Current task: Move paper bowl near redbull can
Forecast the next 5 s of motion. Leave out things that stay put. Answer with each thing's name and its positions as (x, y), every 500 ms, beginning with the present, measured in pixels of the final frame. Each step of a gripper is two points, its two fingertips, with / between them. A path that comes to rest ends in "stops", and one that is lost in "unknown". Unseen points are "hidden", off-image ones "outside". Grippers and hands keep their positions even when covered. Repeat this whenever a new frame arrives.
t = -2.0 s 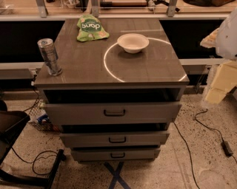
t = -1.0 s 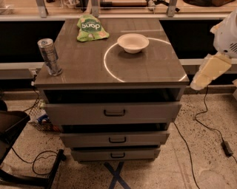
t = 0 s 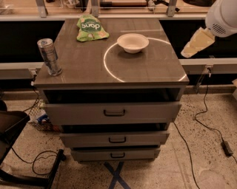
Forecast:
white paper bowl: (133, 43) (133, 43) (133, 43) (133, 43) (133, 43) (133, 43) (133, 43) (133, 43) (133, 42) (132, 38) (131, 36)
robot gripper with cream fingers: (213, 9)/(183, 55) (201, 10)/(175, 55) (189, 11)/(166, 56) (176, 12)/(158, 57) (160, 14)/(152, 60) (158, 15)/(151, 61) (153, 14)/(149, 59) (146, 12)/(146, 54) (143, 17)/(143, 49) (140, 31)/(140, 42) (138, 34)/(139, 39)

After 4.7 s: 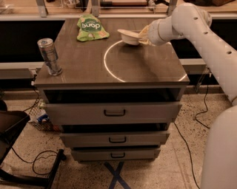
white paper bowl: (131, 37) (131, 35) (131, 34) (132, 24) (129, 18) (119, 18) (107, 27) (96, 39) (91, 54) (88, 64) (87, 65)
robot gripper with cream fingers: (139, 35)/(139, 40) (138, 34)/(139, 39) (138, 32)/(139, 37) (140, 23)/(141, 28) (139, 16)/(140, 22) (131, 18)/(133, 24) (121, 26)/(123, 32) (111, 37)/(113, 43) (104, 50)/(106, 56) (100, 63)/(102, 68) (98, 67)/(101, 71)

